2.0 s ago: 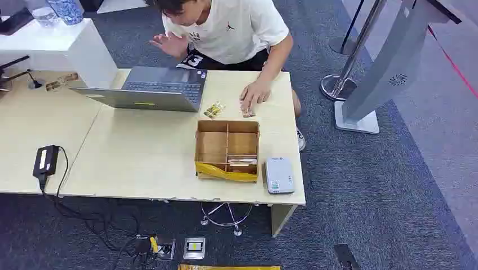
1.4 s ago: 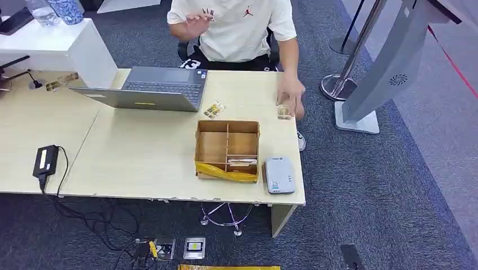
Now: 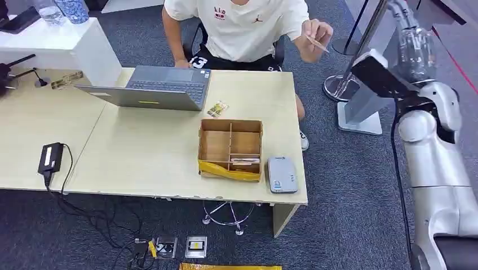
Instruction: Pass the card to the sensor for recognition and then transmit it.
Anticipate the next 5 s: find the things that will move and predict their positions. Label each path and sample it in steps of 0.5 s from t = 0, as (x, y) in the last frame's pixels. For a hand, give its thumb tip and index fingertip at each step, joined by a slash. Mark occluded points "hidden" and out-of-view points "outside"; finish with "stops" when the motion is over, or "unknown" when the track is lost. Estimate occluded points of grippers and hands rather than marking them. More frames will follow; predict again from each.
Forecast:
yellow printed card: (317, 44) (322, 72) (323, 93) (316, 101) (307, 132) (298, 155) (290, 165) (291, 165) (361, 23) (320, 32) (310, 61)
human hand on the right: (309, 40)/(308, 34) (311, 69)/(316, 65) (311, 91)/(320, 89) (278, 97)/(285, 97) (268, 100)/(273, 105) (269, 102)/(271, 108) (269, 102)/(272, 109) (270, 102)/(273, 109) (278, 54)/(279, 48) (314, 36)/(322, 34) (305, 63)/(312, 64)
robot hand: (385, 39)/(391, 4) (349, 70)/(351, 34) (325, 91)/(322, 66) (318, 104)/(312, 94) (309, 135)/(303, 128) (302, 157)/(296, 151) (295, 168)/(291, 162) (297, 166)/(292, 160) (367, 30)/(360, 18) (326, 37)/(320, 30) (327, 58)/(321, 44)

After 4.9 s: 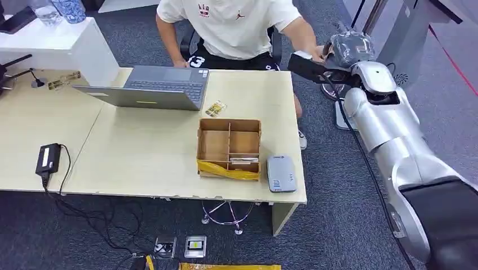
yellow printed card: (323, 54) (258, 88) (256, 93) stops
human hand on the right: (317, 58)/(325, 57) (257, 82)/(260, 89) (260, 90)/(263, 98) (261, 93)/(264, 102) stops
robot hand: (329, 59)/(324, 51) (318, 52)/(308, 16) (261, 128)/(253, 103) (246, 155)/(238, 132) (246, 162)/(235, 137) (242, 161)/(229, 133) (232, 158)/(220, 131) (231, 160)/(217, 134) (237, 159)/(226, 131) (240, 158)/(233, 135) (242, 158)/(238, 140)

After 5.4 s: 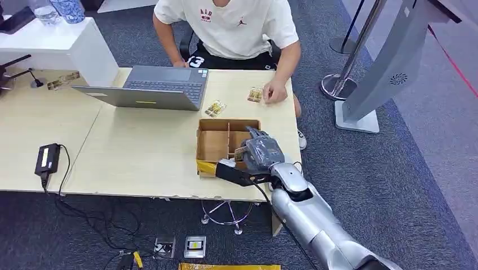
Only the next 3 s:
yellow printed card: (241, 154) (242, 128) (242, 102) (270, 28) (338, 39) (347, 48) (265, 110)
human hand on the right: (263, 93)/(266, 101) (252, 86)/(258, 94) (242, 80)/(249, 86) (255, 63)/(252, 74) (335, 42)/(335, 61) (346, 51)/(343, 66) (273, 104)/(274, 111)
robot hand: (243, 157)/(242, 144) (245, 129)/(242, 117) (247, 101)/(242, 90) (276, 22)/(269, 13) (342, 35)/(338, 25) (353, 43)/(354, 15) (351, 41)/(353, 5)

